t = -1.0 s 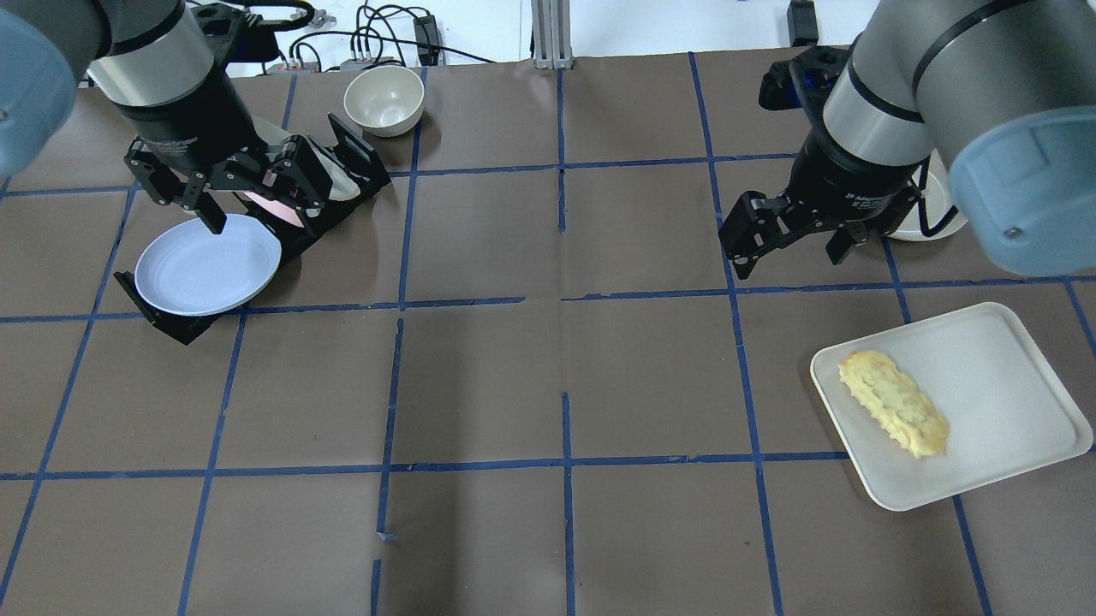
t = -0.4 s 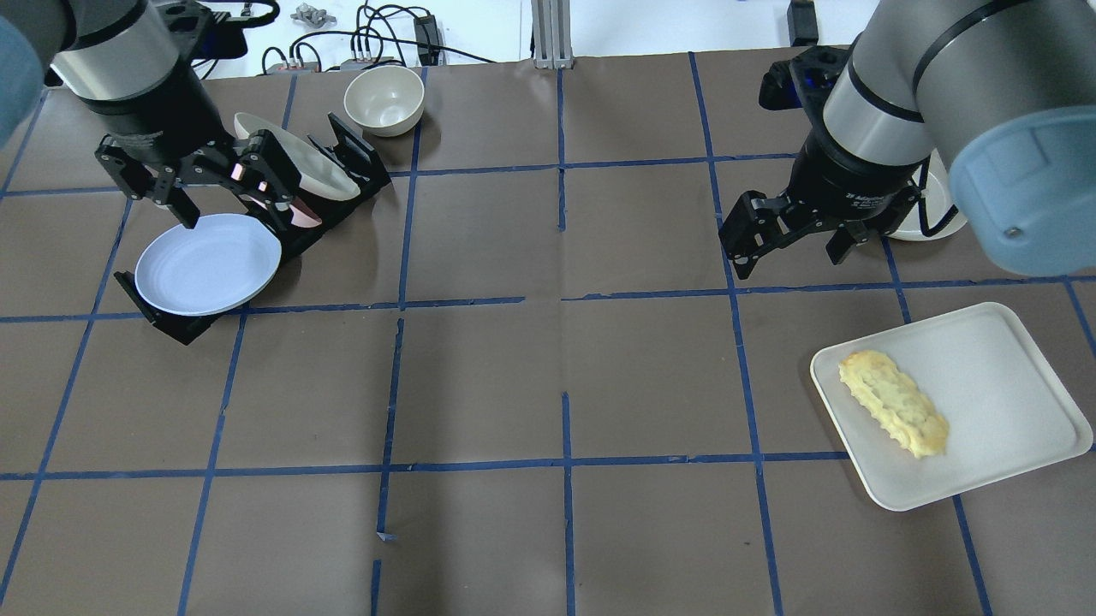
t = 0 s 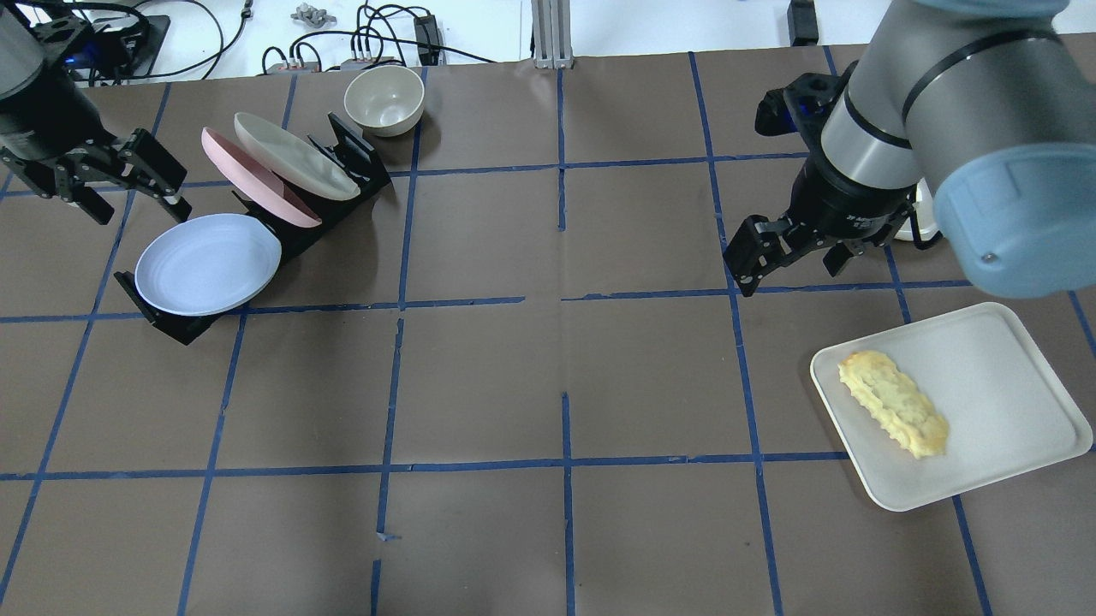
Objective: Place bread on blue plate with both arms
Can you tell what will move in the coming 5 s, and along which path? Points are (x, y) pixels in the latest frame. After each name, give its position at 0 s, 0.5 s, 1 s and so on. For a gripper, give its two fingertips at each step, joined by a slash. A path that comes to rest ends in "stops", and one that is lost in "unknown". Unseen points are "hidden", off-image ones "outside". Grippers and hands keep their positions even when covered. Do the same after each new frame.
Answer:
blue plate: (207, 264) (207, 264) (207, 264) (207, 264) (207, 266) (196, 264) (180, 261) (185, 282) (317, 303) (459, 294) (531, 290)
long yellow bread: (894, 402) (894, 402) (894, 402) (894, 402) (894, 402) (902, 393) (911, 374) (885, 327) (840, 313) (826, 316) (819, 321)
robot's left gripper: (113, 218)/(186, 216) (79, 236)/(139, 232) (103, 239)/(153, 237) (149, 262)/(188, 255) (164, 261)/(176, 258) (153, 250)/(159, 249) (129, 243)/(134, 242) (113, 261)/(118, 260) (266, 290)/(273, 289) (421, 276)/(426, 275) (490, 279)/(495, 278)
robot's right gripper: (747, 285)/(828, 268) (831, 327)/(895, 298) (865, 370)/(920, 336) (866, 387)/(916, 355) (856, 401)/(906, 370) (868, 392)/(892, 381) (893, 362)/(901, 359) (864, 297)/(873, 295) (806, 280)/(816, 278) (801, 283)/(812, 281) (797, 286)/(807, 284)

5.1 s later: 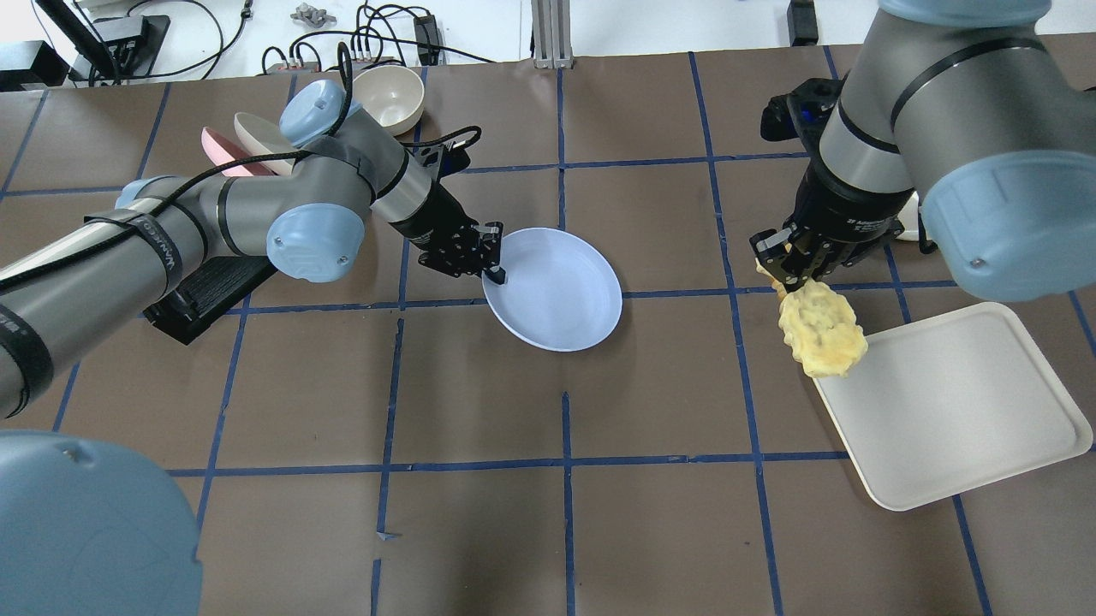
long yellow bread: (817, 322) (753, 318) (668, 296) (604, 290) (569, 280) (573, 270) stops
robot's left gripper: (496, 279)/(501, 278) (467, 263)/(500, 254) (338, 248)/(400, 229) (248, 240)/(327, 227) (229, 216)/(315, 213) stops
robot's right gripper: (789, 288)/(799, 286) (730, 285)/(740, 283) (648, 260)/(657, 258) (572, 253)/(580, 251) (547, 258)/(565, 254) (534, 245)/(588, 234) (564, 230)/(626, 215) (717, 231)/(791, 213) (775, 259)/(860, 240) stops

